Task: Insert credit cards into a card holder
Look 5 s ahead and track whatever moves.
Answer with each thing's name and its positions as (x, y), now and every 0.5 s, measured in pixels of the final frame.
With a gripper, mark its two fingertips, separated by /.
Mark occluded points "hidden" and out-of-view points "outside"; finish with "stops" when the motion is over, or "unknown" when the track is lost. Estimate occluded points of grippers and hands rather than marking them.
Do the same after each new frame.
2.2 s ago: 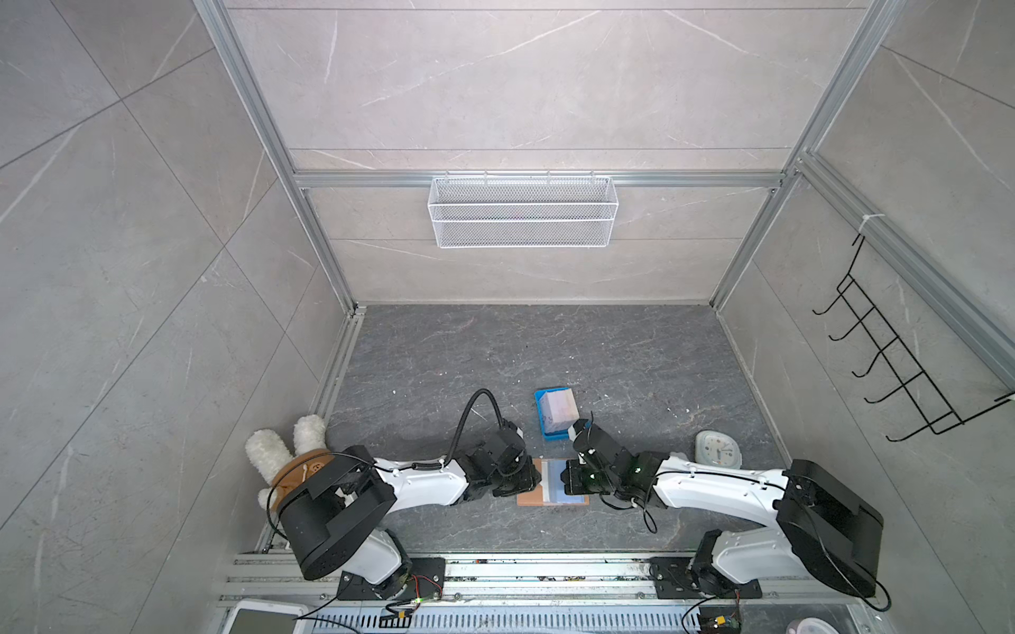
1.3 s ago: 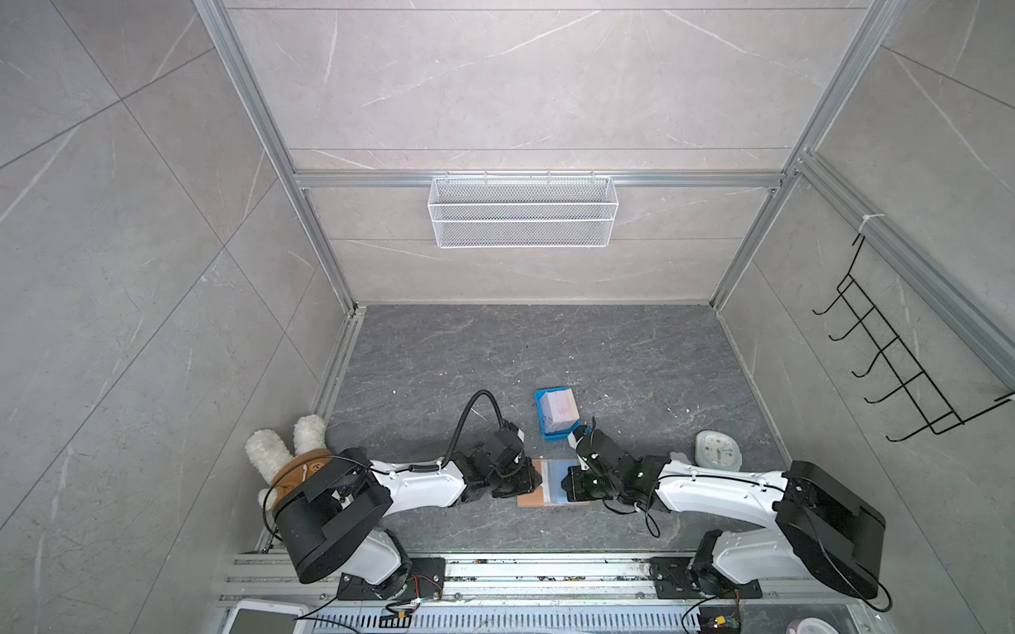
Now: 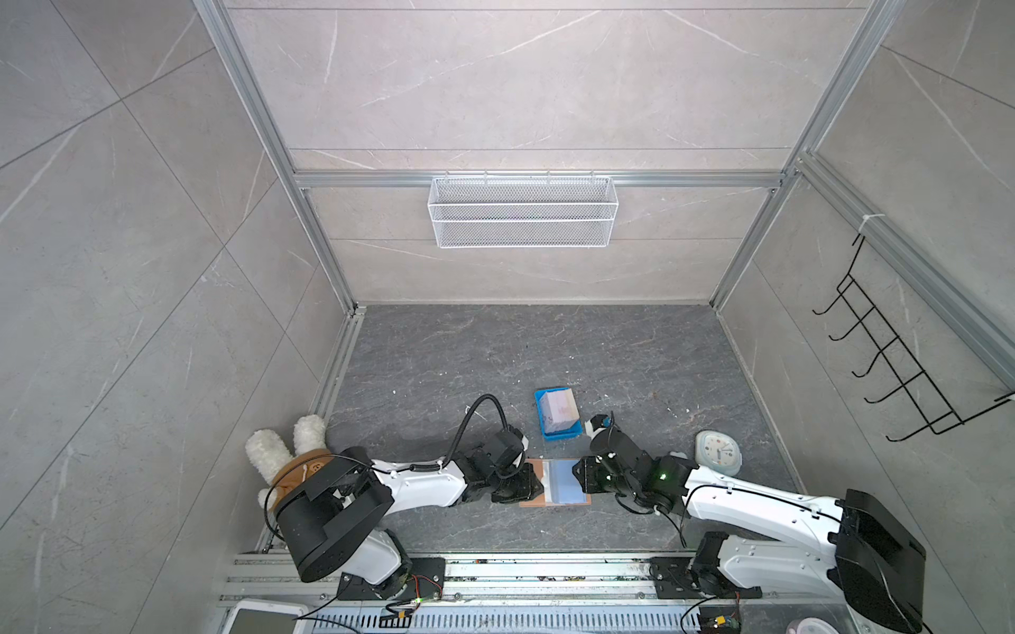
robot's left gripper: (536, 492)/(543, 490) (543, 446)/(550, 445) (528, 406)/(536, 404) (530, 401)/(539, 398) (523, 407)/(536, 403) (532, 415)/(544, 411) (540, 420)/(546, 418) (542, 420)/(545, 419) (539, 428)/(542, 427) stops
robot's right gripper: (573, 471)/(581, 470) (569, 431)/(589, 430) (565, 405)/(590, 404) (562, 393)/(588, 394) (558, 398)/(584, 400) (558, 399)/(584, 402) (561, 405)/(587, 409) stops

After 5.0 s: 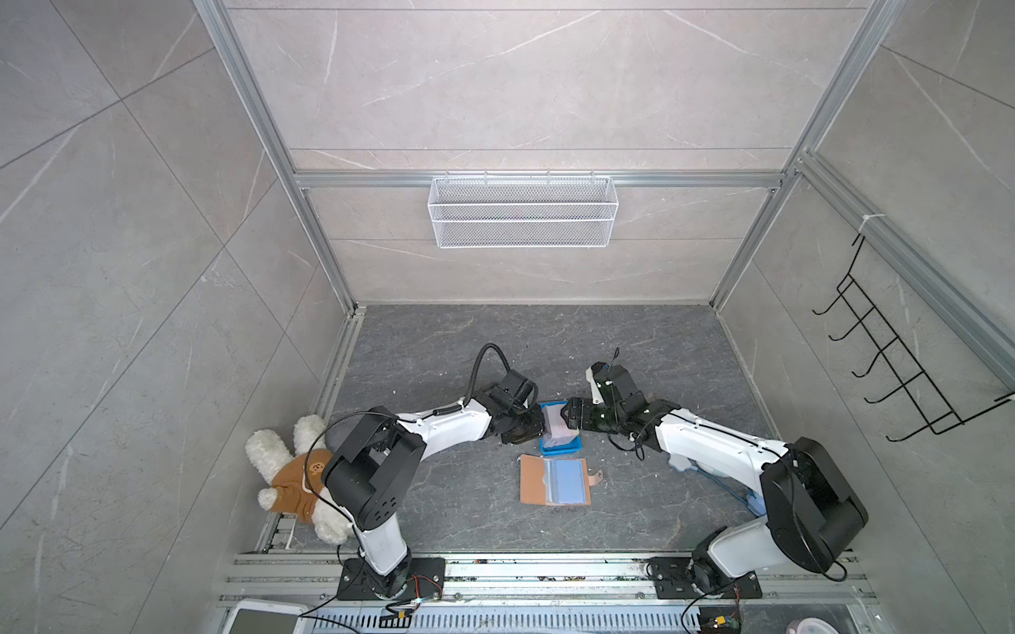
robot's right gripper: (562, 413)/(588, 416) (555, 418)/(587, 419) stops

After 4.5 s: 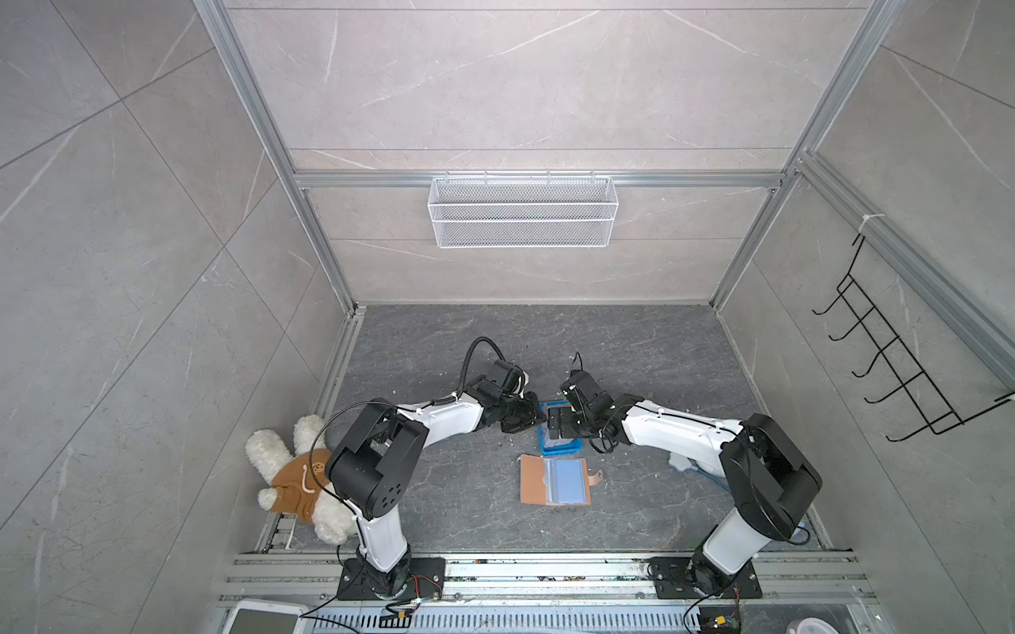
robot's left gripper: (543, 420)/(546, 418) (545, 422)/(548, 421) (546, 421)/(549, 420) (546, 421)/(549, 420) (547, 422)/(550, 420) (547, 421)/(550, 420) (547, 421)/(550, 420) (547, 421)/(550, 420) (537, 418)/(545, 415) (527, 428)/(537, 425) (528, 444)/(536, 441)
robot's right gripper: (549, 424)/(584, 423) (550, 422)/(585, 421) (552, 416)/(585, 415) (561, 417)/(577, 417) (559, 419)/(570, 420) (554, 421)/(561, 422) (552, 423)/(556, 423) (554, 423)/(555, 423) (559, 415)/(559, 415) (575, 415)/(576, 415) (587, 434)/(588, 434)

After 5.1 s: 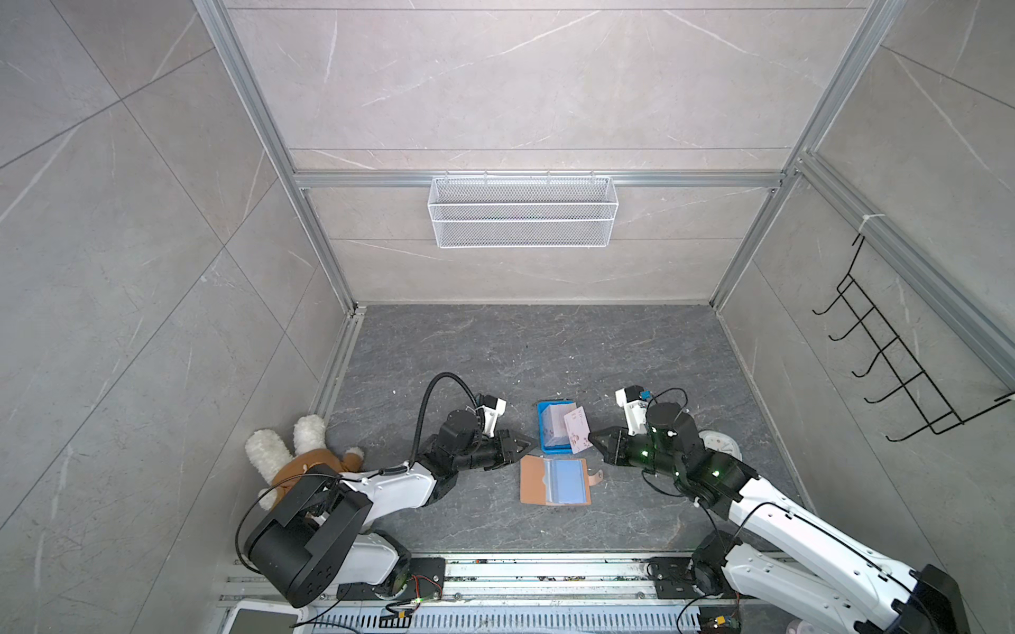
pink credit card: (577, 430) (571, 423) (567, 418) (563, 414) (563, 414) (563, 414) (559, 414) (557, 418) (557, 421) (548, 437) (539, 467)
robot's left gripper: (530, 447)/(537, 443) (540, 430)/(544, 427) (545, 424)/(548, 422) (549, 421)/(551, 418) (549, 419)/(550, 417) (550, 420)/(551, 417) (551, 421)/(552, 419) (551, 421)/(551, 420) (551, 422)/(551, 422) (544, 437)/(544, 437) (534, 470)/(534, 470)
robot's right gripper: (589, 437)/(589, 437) (585, 429)/(585, 429) (582, 424)/(582, 425) (575, 423)/(575, 424) (575, 425)/(575, 425) (575, 425)/(575, 425) (572, 423)/(572, 423) (569, 429)/(570, 429) (572, 434)/(575, 436) (581, 457)/(588, 459) (582, 487)/(591, 487)

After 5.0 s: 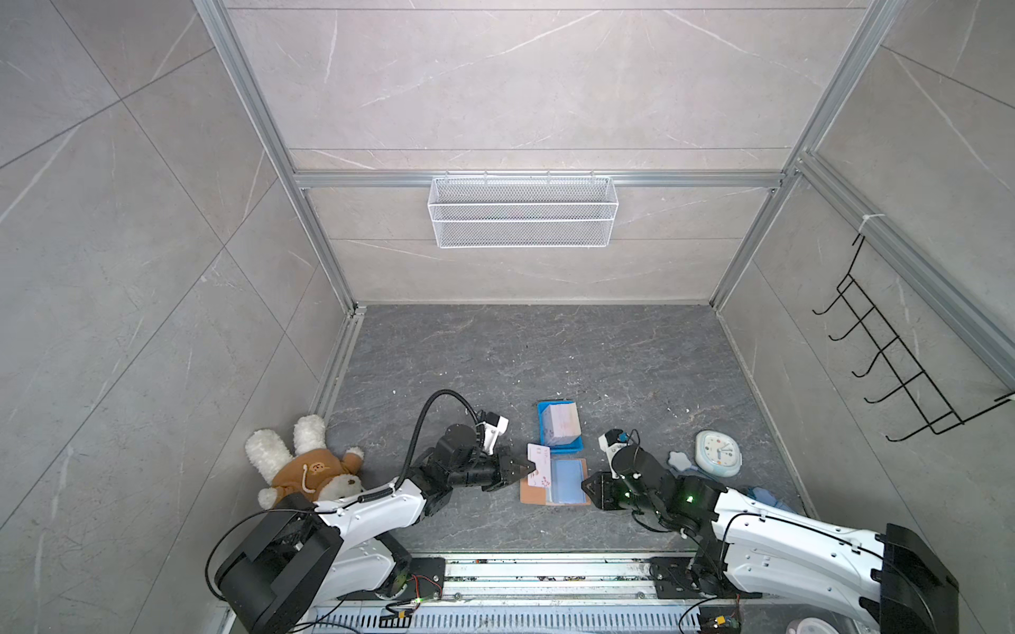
pink credit card: (539, 466) (539, 487) (539, 485) (544, 482) (547, 482) stops
robot's left gripper: (534, 467)/(535, 467) (534, 488)/(535, 488) (535, 487)/(535, 486) (539, 485)/(540, 484) (544, 483)/(545, 483) stops

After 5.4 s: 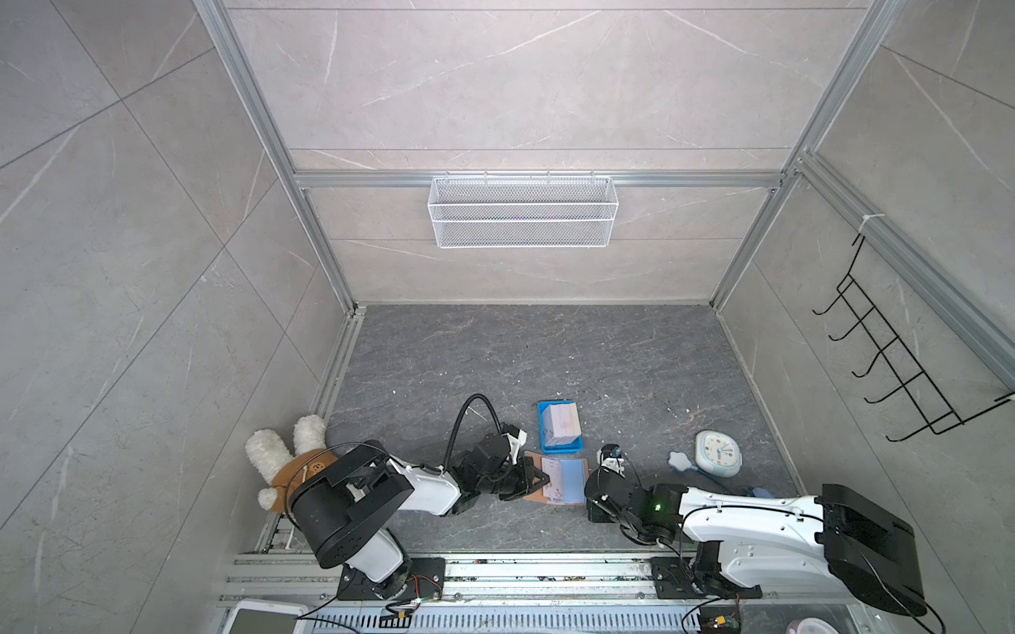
robot's left gripper: (548, 481)/(549, 481) (550, 481)/(551, 481) (540, 482)/(545, 480) (528, 481)/(536, 479) (524, 481)/(531, 479) (524, 474)/(531, 473) (525, 477)/(531, 476) (524, 477)/(530, 476) (525, 476)/(533, 474) (526, 477)/(535, 475) (533, 477)/(542, 474)

